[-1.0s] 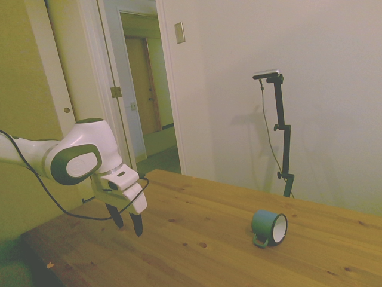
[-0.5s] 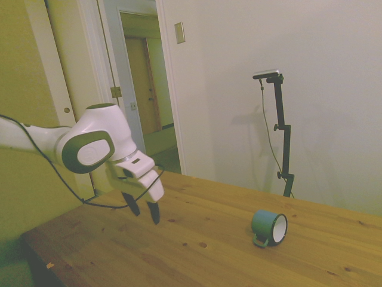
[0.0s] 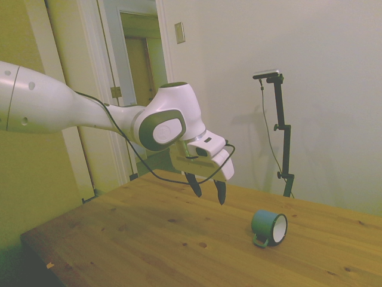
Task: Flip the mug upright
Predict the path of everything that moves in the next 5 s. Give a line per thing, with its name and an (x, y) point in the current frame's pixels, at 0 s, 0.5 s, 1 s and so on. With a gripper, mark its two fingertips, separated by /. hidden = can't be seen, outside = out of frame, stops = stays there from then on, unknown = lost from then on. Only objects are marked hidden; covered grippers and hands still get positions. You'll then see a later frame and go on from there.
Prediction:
teal enamel mug: (269, 228) (269, 228) (269, 228) (269, 228) (269, 228) (267, 228) (265, 228) (263, 227) (260, 226) (258, 219) (257, 204)
gripper: (220, 202)/(200, 195) (261, 203)/(234, 194) (307, 212)/(276, 199) (297, 220)/(270, 205) (289, 225)/(264, 210) (272, 221)/(251, 204) (259, 224)/(241, 206) (258, 226)/(241, 207) (253, 221)/(241, 208) (248, 215)/(243, 209) (249, 198)/(249, 198)

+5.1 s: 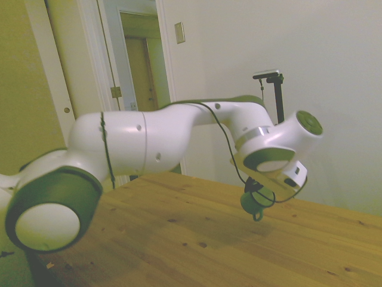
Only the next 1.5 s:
teal enamel mug: (257, 201) (239, 204) (229, 223) (228, 232)
gripper: (247, 192)/(247, 192) (229, 194)/(229, 194) (214, 226)/(214, 226) (215, 228)/(215, 228)

